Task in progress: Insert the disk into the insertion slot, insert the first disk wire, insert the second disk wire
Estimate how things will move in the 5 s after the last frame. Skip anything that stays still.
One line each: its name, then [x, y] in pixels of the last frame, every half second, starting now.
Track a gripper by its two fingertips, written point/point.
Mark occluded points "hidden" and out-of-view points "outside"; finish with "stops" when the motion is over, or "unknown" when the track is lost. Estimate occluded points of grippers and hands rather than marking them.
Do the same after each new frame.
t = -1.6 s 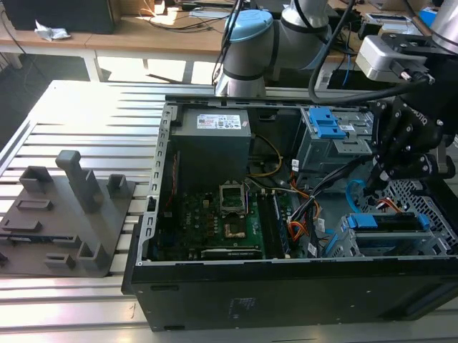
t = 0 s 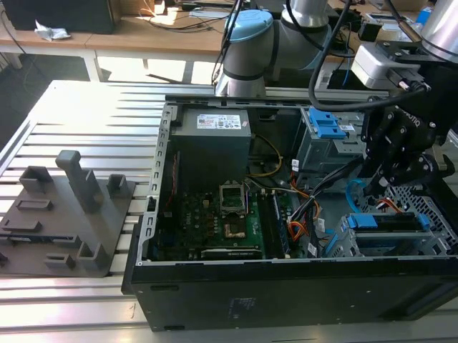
blue SATA cable: [355, 195] [355, 195] [355, 195] [355, 195] [355, 196] [357, 199] [361, 200] [364, 201] [367, 201] stops
gripper: [366, 176]/[375, 191] [365, 178]/[373, 193] [364, 182]/[373, 196] [366, 186]/[370, 192] [367, 187]/[369, 191] [373, 198]/[375, 201] [382, 206]/[385, 209] [392, 208]/[394, 212] stops

